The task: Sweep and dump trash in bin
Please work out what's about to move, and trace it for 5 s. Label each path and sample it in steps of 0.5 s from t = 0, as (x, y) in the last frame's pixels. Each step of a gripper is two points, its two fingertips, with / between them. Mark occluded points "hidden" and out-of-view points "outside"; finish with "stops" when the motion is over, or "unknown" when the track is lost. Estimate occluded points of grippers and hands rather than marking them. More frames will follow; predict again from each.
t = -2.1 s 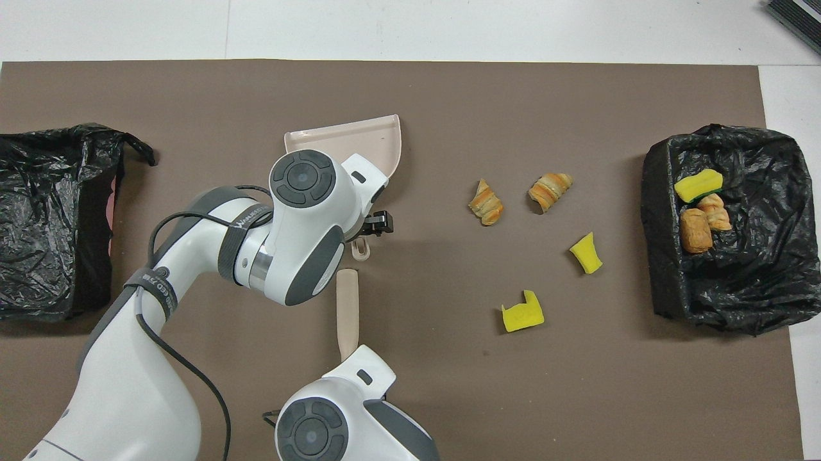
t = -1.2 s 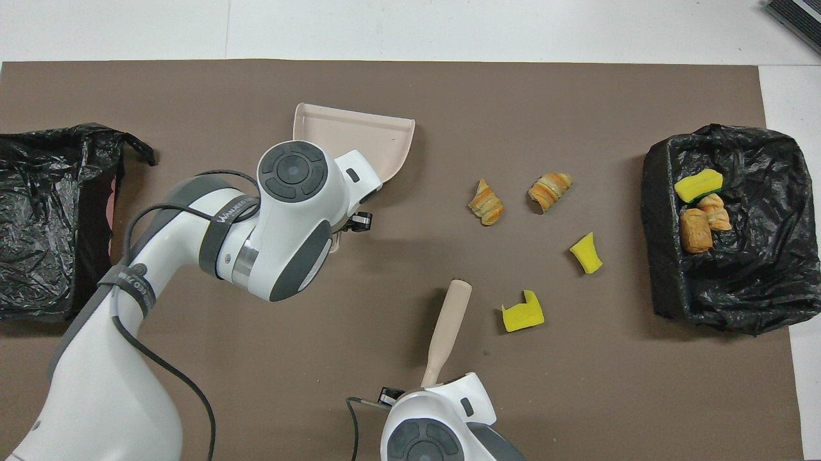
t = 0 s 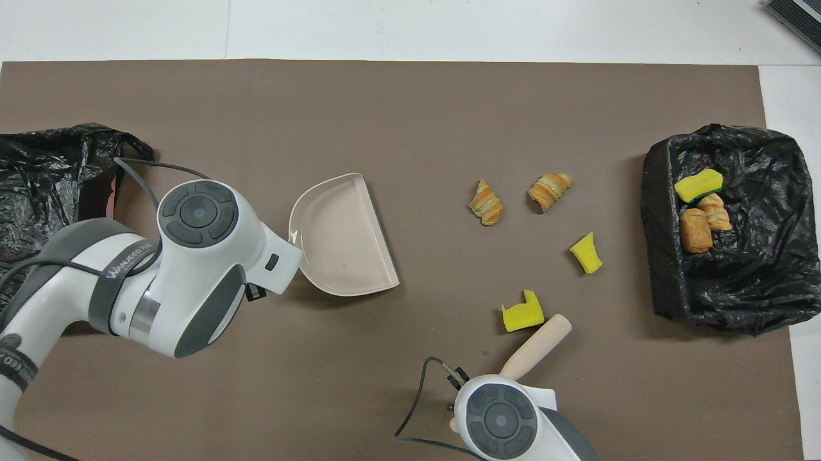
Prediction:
beige hand brush: (512, 369) (482, 332) (447, 289) (383, 317) (389, 292) (455, 258) (535, 225) (591, 211) (574, 221) (505, 242) (436, 263)
notched yellow sponge piece: (522, 312) (490, 287) (444, 245) (346, 279) (344, 275) (343, 272) (343, 272) (343, 271) (345, 271) (340, 271) (335, 271)
pointed croissant piece: (485, 204) (485, 204) (485, 204) (485, 204) (485, 204) (485, 204) (485, 204) (485, 204) (485, 204) (433, 212) (380, 220)
robot's left gripper: (254, 270)/(249, 254) (259, 281)/(254, 265) stops
robot's right gripper: (484, 408)/(475, 397) (455, 370)/(446, 361) (429, 328)/(418, 321) (385, 362)/(371, 361) (391, 342)/(378, 341) (451, 298)/(437, 298) (547, 265)/(533, 265) (607, 247)/(593, 248) (593, 254)/(579, 256) (503, 284)/(490, 287) (441, 307)/(429, 310)

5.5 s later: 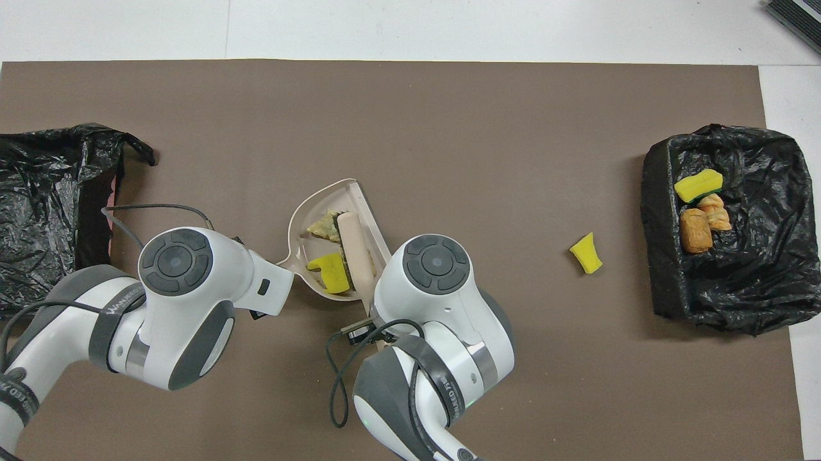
beige dustpan: (328, 245) (332, 247) (339, 254) (345, 259) (345, 259) (345, 259) (345, 259) (344, 259) (337, 254) (327, 243) (327, 240)
beige hand brush: (367, 284) (400, 274) (486, 269) (571, 269) (622, 279) (612, 289) (536, 285) (453, 286) (406, 304) (384, 299) (372, 291)
notched yellow sponge piece: (330, 271) (332, 273) (339, 279) (345, 284) (345, 284) (345, 284) (345, 284) (344, 284) (335, 278) (316, 258) (311, 250)
yellow sponge wedge: (586, 254) (586, 254) (586, 254) (586, 254) (586, 254) (570, 253) (513, 246) (435, 245) (384, 265) (356, 261) (340, 256)
pointed croissant piece: (327, 228) (333, 230) (342, 235) (349, 239) (349, 239) (349, 239) (349, 239) (348, 239) (340, 236) (328, 226) (326, 223)
oblong croissant piece: hidden (360, 266) (367, 273) (373, 278) (373, 278) (373, 278) (373, 278) (372, 278) (361, 275) (337, 265) (329, 260)
robot's left gripper: (260, 286)/(254, 271) (263, 287)/(257, 272) (274, 293)/(269, 278) (277, 294)/(271, 279) (277, 294)/(271, 279) (277, 295)/(271, 280) (276, 296)/(271, 281) (275, 296)/(270, 281) (273, 296)/(267, 281) (267, 293)/(258, 280) (268, 294)/(258, 281)
robot's right gripper: (387, 331)/(374, 336) (409, 324)/(395, 328) (504, 320)/(491, 321) (588, 317)/(574, 317) (636, 325)/(621, 324) (634, 337)/(620, 336) (553, 328)/(539, 328) (461, 328)/(448, 329) (414, 357)/(400, 358) (400, 349)/(387, 353) (391, 342)/(378, 346)

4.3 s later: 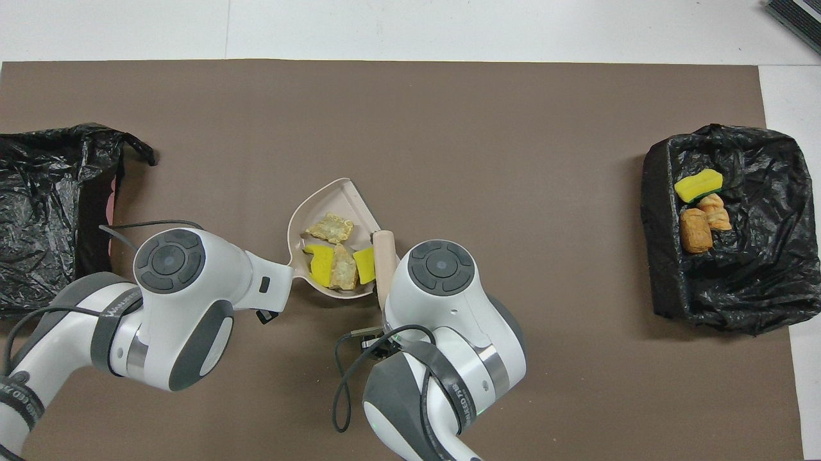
beige dustpan: (327, 245) (326, 241) (328, 239) (331, 238) (323, 241) (316, 243) (309, 237) (264, 217) (152, 187) (35, 191) (5, 227)
beige hand brush: (390, 303) (374, 292) (370, 289) (366, 287) (348, 304) (335, 304) (338, 297) (383, 334) (378, 371) (377, 391) (375, 390)
notched yellow sponge piece: (319, 262) (310, 251) (314, 249) (319, 247) (309, 250) (301, 252) (294, 245) (248, 224) (138, 196) (9, 203) hidden
yellow sponge wedge: (366, 264) (341, 256) hidden hidden hidden (337, 240) (334, 210) (287, 189) (172, 151) (47, 160) hidden
pointed croissant piece: (330, 228) (326, 224) (325, 222) (324, 219) (315, 220) (306, 221) (297, 214) (252, 192) (134, 160) (10, 161) hidden
oblong croissant piece: (343, 268) (328, 261) (333, 257) (340, 254) (329, 257) (322, 259) (318, 252) (277, 229) (172, 194) (43, 206) hidden
robot's left gripper: (267, 293)/(259, 280) (267, 293)/(258, 281) (268, 294)/(259, 282) (279, 296)/(269, 285) (268, 292)/(257, 282) (258, 306)/(249, 295) (251, 295)/(241, 284) (214, 283)/(202, 273) (109, 261)/(93, 252) outside outside
robot's right gripper: (403, 353)/(390, 355) (394, 344)/(380, 348) (391, 340)/(377, 345) (388, 340)/(374, 344) (368, 362)/(354, 367) (350, 353)/(335, 357) (353, 350)/(337, 354) (405, 384)/(391, 386) (391, 427)/(377, 427) (386, 448)/(373, 449) (384, 445)/(371, 445)

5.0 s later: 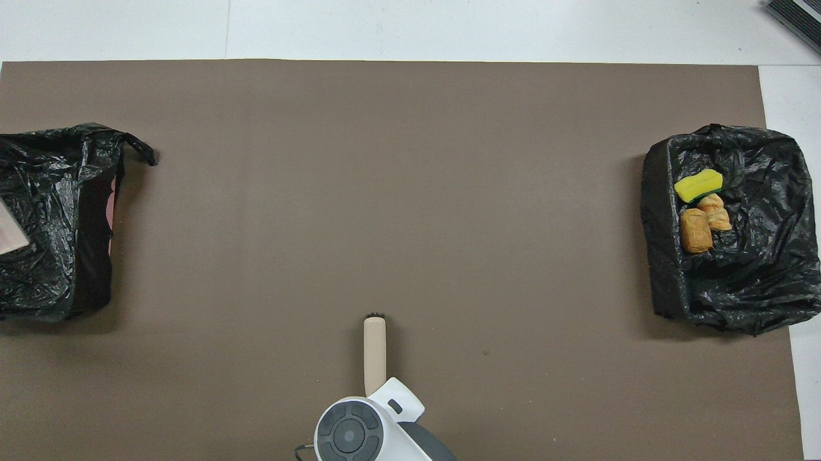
beige dustpan: (3, 230) (1, 245) hidden hidden (6, 178) (53, 116) (199, 129) (333, 171) (368, 186) (385, 196) (385, 199)
beige hand brush: (375, 389) (365, 391) (358, 387) stops
robot's left gripper: outside outside outside outside outside outside (166, 213)/(145, 204) (351, 241)/(334, 240) (381, 250)/(365, 250) (387, 258)/(364, 256) (355, 223)/(304, 226)
robot's right gripper: (384, 444)/(370, 444) (373, 444)/(360, 445) (368, 439)/(350, 439) (376, 394)/(350, 393) (448, 346)/(409, 339) (536, 308)/(477, 296) (602, 273)/(540, 254) (663, 236)/(590, 227) (672, 215)/(597, 206) (689, 210)/(613, 201) (712, 221)/(637, 211)

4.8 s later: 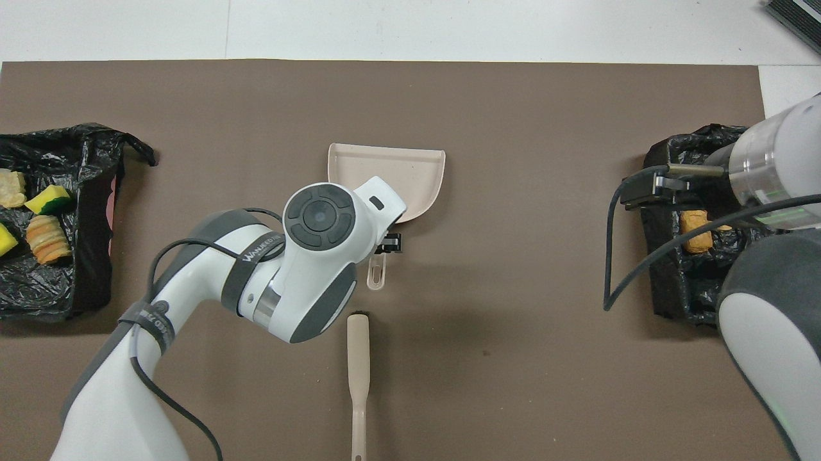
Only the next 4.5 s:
robot's left gripper: (385, 246)/(341, 246) (302, 209)/(247, 213) (176, 217)/(116, 214) (83, 227)/(14, 224) (39, 234)/outside (31, 243)/outside (48, 241)/outside (62, 243)/outside (42, 244)/outside (43, 244)/outside
robot's right gripper: (707, 210)/(631, 201) (720, 222)/(645, 209) (739, 229)/(661, 215) (744, 231)/(665, 217) (743, 242)/(665, 229) (752, 233)/(674, 222) stops

